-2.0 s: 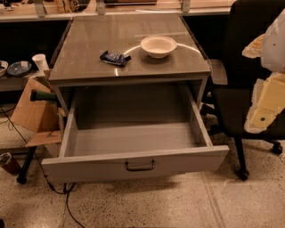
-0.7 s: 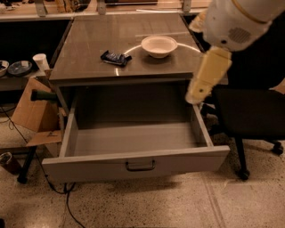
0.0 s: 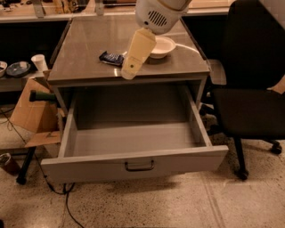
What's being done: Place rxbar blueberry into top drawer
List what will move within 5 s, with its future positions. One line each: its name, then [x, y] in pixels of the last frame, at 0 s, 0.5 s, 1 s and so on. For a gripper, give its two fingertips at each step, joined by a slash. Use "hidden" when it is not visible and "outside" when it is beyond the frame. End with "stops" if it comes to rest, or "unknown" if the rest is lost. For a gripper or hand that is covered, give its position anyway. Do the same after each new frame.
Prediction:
robot gripper: [126, 77]/[141, 13] [120, 78]/[135, 15] [101, 73]/[117, 17] [82, 67]/[98, 20] [81, 66]/[98, 22] [85, 65]/[103, 24] [94, 64]/[113, 28] [95, 64]/[115, 32] [97, 66]/[115, 37] [101, 63]/[114, 43] [105, 61]/[111, 53]

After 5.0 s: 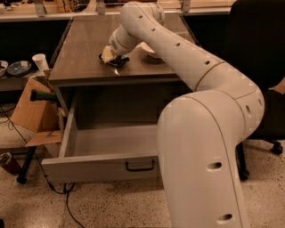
dark blue snack bar: [114, 60] [118, 62] [125, 61] [134, 67] [144, 73] [146, 79] [147, 84] [155, 99] [163, 115] [169, 127] [171, 132]
robot gripper: [105, 61]/[111, 53] [108, 64]/[115, 54] [114, 64]/[122, 53] [124, 71]/[131, 60] [134, 78]/[141, 66] [136, 83]/[142, 71] [138, 88]/[144, 77] [146, 104]/[152, 92] [155, 119]/[159, 108] [162, 131]/[165, 120] [165, 134]/[167, 124]

